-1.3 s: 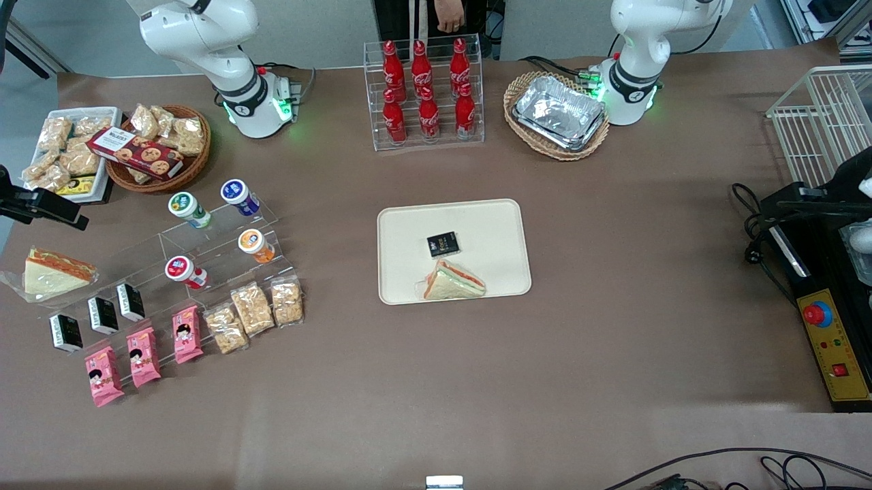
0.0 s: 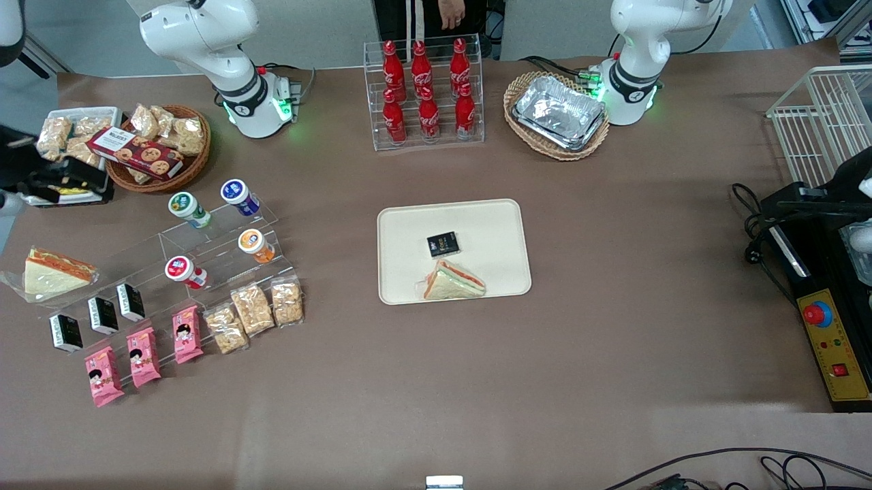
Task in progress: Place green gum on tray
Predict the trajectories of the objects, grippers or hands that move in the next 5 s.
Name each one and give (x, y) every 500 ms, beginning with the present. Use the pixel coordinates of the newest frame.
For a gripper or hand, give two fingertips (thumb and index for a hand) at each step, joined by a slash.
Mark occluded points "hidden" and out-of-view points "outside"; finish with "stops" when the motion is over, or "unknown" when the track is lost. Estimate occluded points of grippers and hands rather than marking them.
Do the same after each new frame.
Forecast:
green gum bottle: (189, 210) (189, 210) (189, 210) (189, 210) (189, 210) (189, 210) (189, 209) (184, 203) (162, 173) (254, 160) (335, 196)
human hand: (443, 23)/(450, 29) (421, 31)/(426, 40) (433, 20)/(436, 28) (447, 16)/(452, 23) (437, 22)/(445, 29) (422, 29)/(433, 37) (409, 34)/(418, 44) (402, 35)/(396, 44) (420, 41)/(414, 50) (433, 38)/(428, 49) outside
gripper: (65, 196)/(113, 192) (93, 169)/(141, 163) (108, 176)/(152, 172) (131, 191)/(172, 186) (156, 207)/(194, 203) (167, 210)/(203, 207) (178, 209)/(202, 207) (174, 202)/(196, 199) (139, 162)/(167, 158) (245, 148)/(274, 148) (347, 203)/(372, 204)

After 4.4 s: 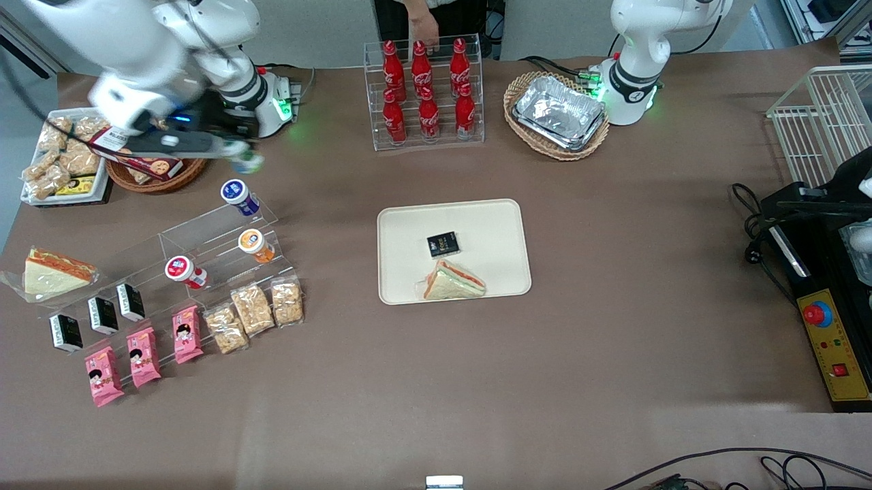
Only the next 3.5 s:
green gum bottle: (243, 155) (324, 191) (388, 219) hidden hidden hidden hidden (390, 227)
gripper: (225, 145)/(255, 145) (337, 197)/(363, 198) (379, 217)/(401, 217) (389, 221)/(410, 221) (386, 224)/(409, 223) (380, 225)/(414, 223) (334, 220)/(374, 220) (223, 253)/(270, 246)

